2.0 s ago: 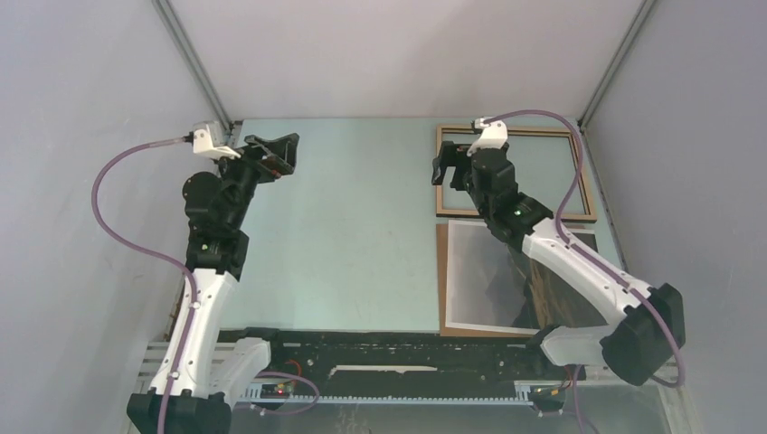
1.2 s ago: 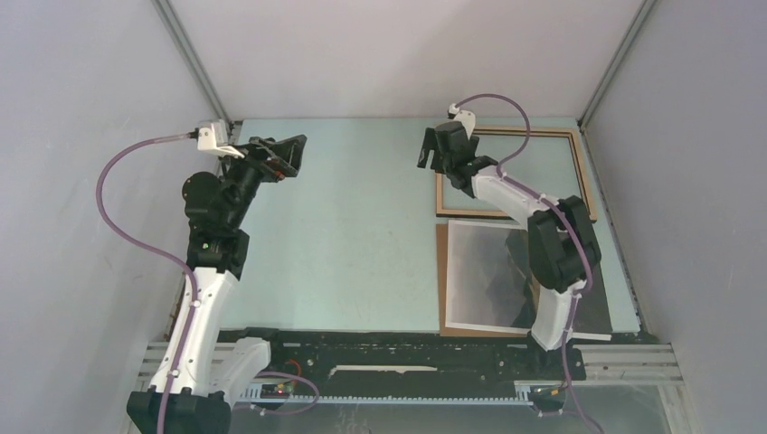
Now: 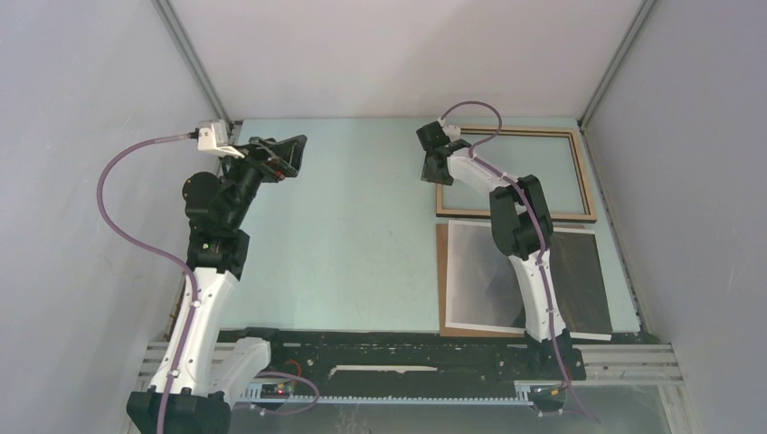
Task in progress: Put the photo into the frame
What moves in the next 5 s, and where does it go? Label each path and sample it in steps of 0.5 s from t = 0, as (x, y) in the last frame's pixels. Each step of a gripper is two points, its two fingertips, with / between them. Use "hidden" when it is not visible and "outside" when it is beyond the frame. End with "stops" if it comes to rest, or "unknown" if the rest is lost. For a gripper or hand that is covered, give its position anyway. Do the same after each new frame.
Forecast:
wooden picture frame: (514, 171) (495, 171) (441, 177) (433, 178) (430, 179) (430, 179) (430, 179) (422, 178) (387, 195) (360, 208) (339, 216)
robot's left gripper: (274, 138)/(302, 135) (274, 138)/(302, 135) (270, 139)/(299, 136) (267, 141)/(296, 137) (266, 141)/(295, 137) (265, 141)/(295, 137) (266, 141)/(295, 137) (265, 141)/(295, 137) (262, 140)/(292, 138) (256, 140)/(287, 138) (254, 141)/(286, 138)
robot's right gripper: (431, 180)/(443, 182) (415, 181)/(426, 182) (360, 202)/(371, 201) (316, 231)/(331, 223) (349, 184)/(373, 180) (350, 203)/(370, 199) (354, 207)/(367, 204) (353, 211)/(360, 209) (340, 248)/(344, 244) (336, 283)/(338, 277) (350, 294)/(353, 268)

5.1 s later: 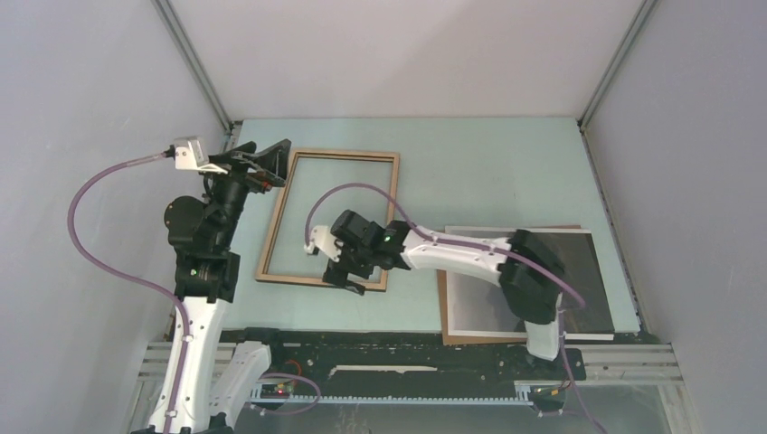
robot's left gripper: (254, 141)/(285, 138) (274, 141)/(303, 139) (357, 177)/(380, 177) (394, 208)/(418, 210) (415, 211)/(441, 204) (426, 223)/(449, 214) (437, 224)/(459, 213) (439, 221)/(461, 211) (434, 223)/(457, 212) (438, 226)/(459, 216) (441, 224)/(458, 215)
robot's right gripper: (347, 287)/(355, 255) (406, 285)/(437, 268) (463, 270)/(496, 281) (493, 262)/(517, 284) (488, 258)/(513, 277) (485, 264)/(510, 282) stops

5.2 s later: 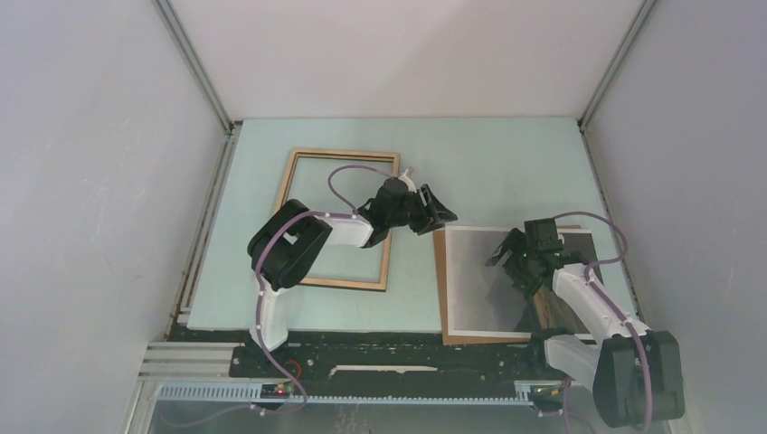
clear plastic pane: (523, 279) (516, 271) (503, 255) (490, 239) (452, 234) (423, 234) (412, 235) (402, 237) (397, 236) (396, 232) (398, 227)
robot's left gripper: (445, 225)/(456, 217) (447, 228)/(454, 222) (452, 222)/(452, 222) (432, 201)/(432, 201) (388, 189)/(388, 189) (340, 212)/(340, 212) (329, 223)/(329, 223) (321, 234)/(321, 234) (313, 240)/(313, 240) (315, 244)/(315, 244) (317, 248)/(317, 248)
robot's right gripper: (489, 263)/(513, 284) (488, 263)/(512, 283) (486, 265)/(510, 283) (473, 259)/(500, 271) (465, 259)/(490, 271) (458, 262)/(477, 280) (436, 273)/(453, 290) (418, 283)/(433, 299) (418, 276)/(432, 293) (422, 253)/(434, 271) (422, 242)/(431, 255)

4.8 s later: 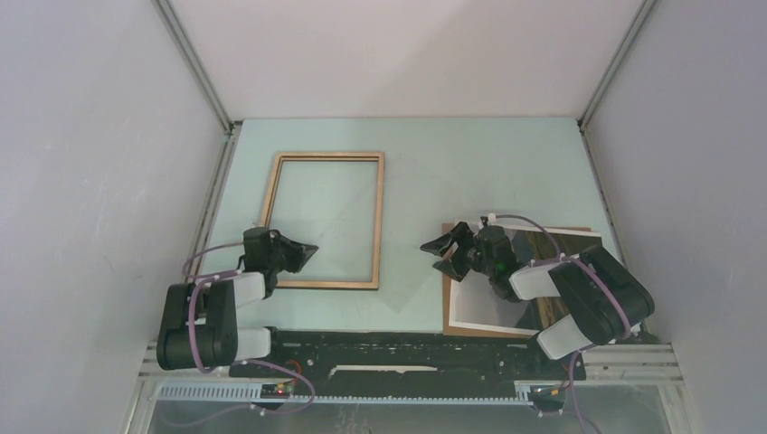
wooden picture frame: (320, 219) (320, 219) (320, 219) (320, 219) (320, 219) (333, 219) (353, 220) (372, 221) stops
clear plastic pane: (397, 229) (399, 224) (401, 214) (402, 204) (404, 194) (402, 193) (397, 193) (374, 196) (363, 194) stops
robot's left gripper: (316, 247)/(316, 247) (317, 249)/(317, 249) (317, 254)/(321, 243) (277, 232)/(297, 211) (246, 212)/(271, 193) (268, 212)/(286, 198) (301, 207)/(314, 196) (302, 205)/(320, 189) (297, 209)/(308, 198) (302, 211)/(312, 201) (304, 211)/(312, 202)
robot's right gripper: (422, 246)/(433, 263) (423, 235)/(428, 246) (424, 232)/(424, 232) (430, 232)/(430, 232) (448, 215)/(448, 215) (456, 219)/(456, 219) (451, 215)/(451, 215) (419, 210)/(419, 210) (396, 198)/(396, 198) stops

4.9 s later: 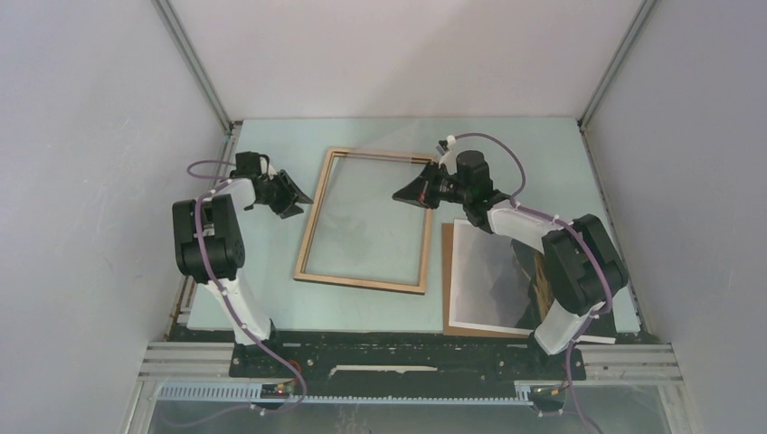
clear plastic pane: (362, 192) (361, 191) (362, 193) (362, 196) (363, 199) (365, 206) stops
robot's right gripper: (393, 196)/(393, 196) (392, 194)/(392, 194) (390, 196)/(390, 196) (390, 198)/(390, 198) (398, 199)/(398, 199) (400, 206)/(400, 206) (399, 211)/(399, 211) (397, 211)/(400, 215) (397, 211)/(397, 211) (395, 203)/(395, 203) (394, 201)/(394, 201)

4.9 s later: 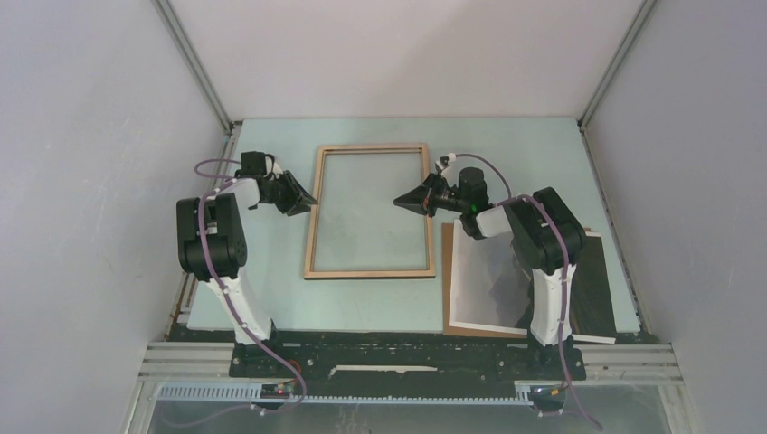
robot's right gripper: (394, 201)/(394, 201) (395, 204)/(395, 204) (397, 208)/(397, 208) (400, 213)/(400, 213) (401, 214)/(401, 214) (401, 214)/(402, 216) (399, 214)/(402, 217) (395, 211)/(409, 218) (394, 213)/(411, 219) (394, 214)/(412, 220) (397, 214)/(420, 220)

